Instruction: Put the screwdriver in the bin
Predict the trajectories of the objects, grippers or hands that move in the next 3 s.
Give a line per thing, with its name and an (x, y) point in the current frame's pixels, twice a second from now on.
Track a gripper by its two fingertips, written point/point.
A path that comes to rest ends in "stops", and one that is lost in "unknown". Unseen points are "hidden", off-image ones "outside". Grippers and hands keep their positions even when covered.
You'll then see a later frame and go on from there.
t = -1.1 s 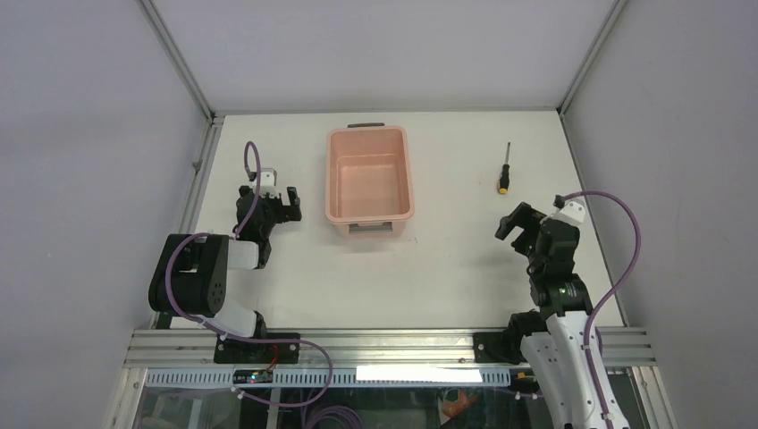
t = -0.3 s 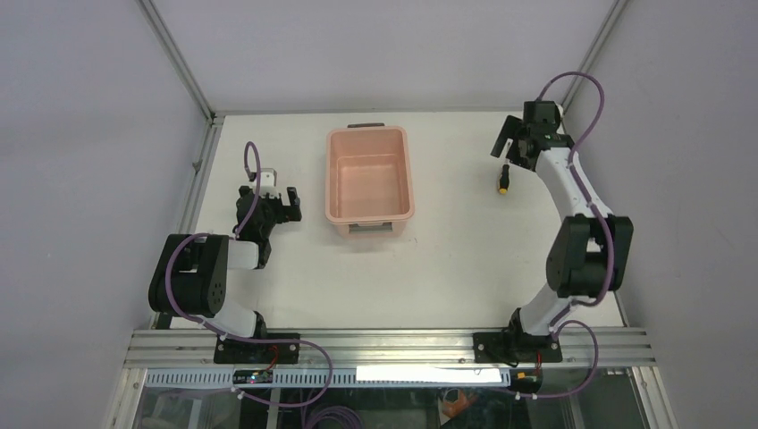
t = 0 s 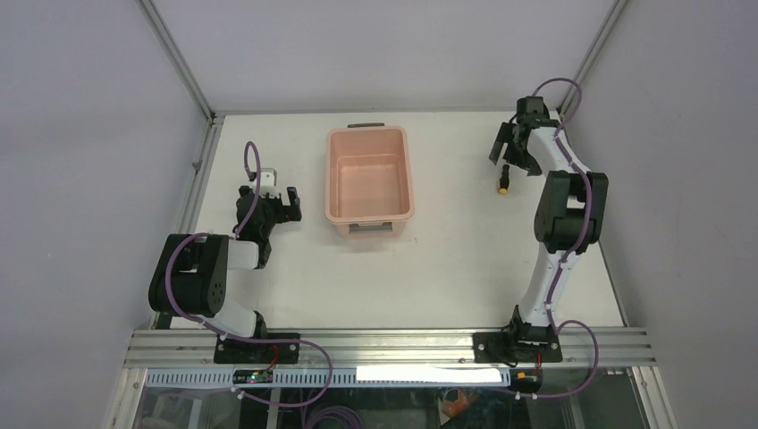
black and yellow screwdriver: (506, 169) (506, 168) (508, 150) (466, 114) (383, 158) hidden hidden
robot's right gripper: (498, 162)/(528, 172) (503, 180)/(509, 181) (511, 161)/(517, 163) (465, 126)/(473, 127) (371, 160)/(378, 159) (364, 211)/(371, 211) (354, 202)/(373, 201)

